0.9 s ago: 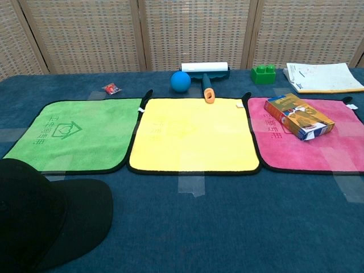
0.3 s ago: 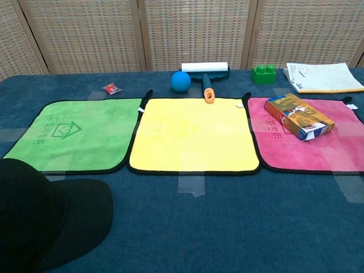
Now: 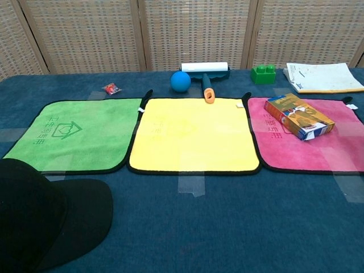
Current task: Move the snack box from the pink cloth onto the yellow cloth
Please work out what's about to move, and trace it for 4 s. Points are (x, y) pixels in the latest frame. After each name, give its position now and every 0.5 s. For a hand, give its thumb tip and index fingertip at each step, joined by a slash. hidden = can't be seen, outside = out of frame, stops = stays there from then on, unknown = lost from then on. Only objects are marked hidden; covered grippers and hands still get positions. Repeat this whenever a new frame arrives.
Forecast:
orange and blue snack box: (299, 116) (299, 116) (299, 116) (273, 117) (240, 116) (213, 115) (206, 114) stops
black five-fingered robot hand: outside (354, 84)/(339, 80) (331, 110)/(318, 109) (303, 115)/(292, 114) (270, 115)/(260, 115) (240, 119)/(230, 119) (212, 117)/(203, 117) (226, 88)/(212, 89) (351, 24)/(330, 22)

